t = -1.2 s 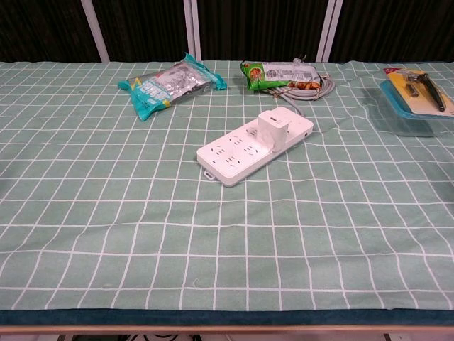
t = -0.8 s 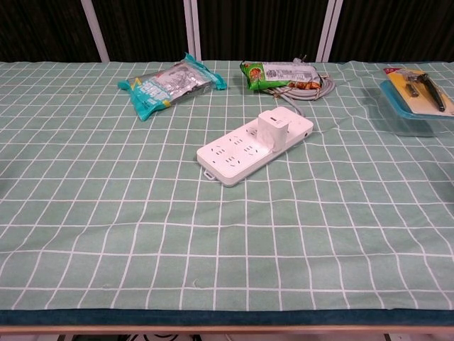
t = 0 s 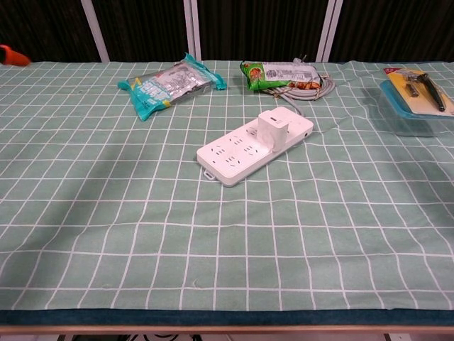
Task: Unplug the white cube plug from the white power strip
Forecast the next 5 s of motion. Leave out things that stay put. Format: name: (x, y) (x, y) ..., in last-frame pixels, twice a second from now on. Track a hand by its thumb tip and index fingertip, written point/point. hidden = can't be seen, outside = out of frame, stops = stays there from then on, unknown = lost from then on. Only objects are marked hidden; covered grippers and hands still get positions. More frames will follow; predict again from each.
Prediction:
white cube plug: (273, 130) (273, 130) (273, 130) (274, 130) (276, 130) (276, 130) (277, 130) (278, 130) (278, 129) (278, 129) (275, 118)
left robot hand: (0, 117)/(28, 62) (120, 153)/(162, 111) (176, 176)/(214, 142) (192, 191)/(227, 161) (194, 192)/(229, 161) (194, 193)/(229, 161) (195, 193)/(231, 161) (196, 194)/(232, 161) stops
right robot hand: outside outside outside (406, 101)/(368, 9) (352, 109)/(308, 30) (319, 129)/(271, 69) (300, 144)/(259, 102) (294, 151)/(259, 115) (289, 154)/(261, 125) (285, 151)/(263, 127) (282, 140)/(260, 115)

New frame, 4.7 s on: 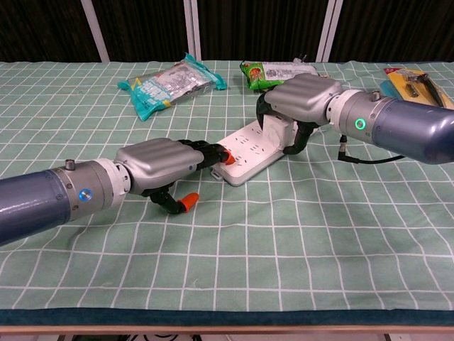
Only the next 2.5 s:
white cube plug: (278, 129) (273, 110) (289, 75) (363, 104) (413, 136) (421, 160)
left robot hand: (197, 196)/(233, 161) (196, 197)/(232, 162) (199, 165)/(231, 129) (93, 118)/(121, 59) (29, 90)/(56, 17) outside
right robot hand: (285, 151)/(264, 127) (280, 133)/(258, 107) (295, 101)/(272, 71) (366, 129)/(342, 95) (423, 150)/(394, 97) (443, 156)/(409, 77)

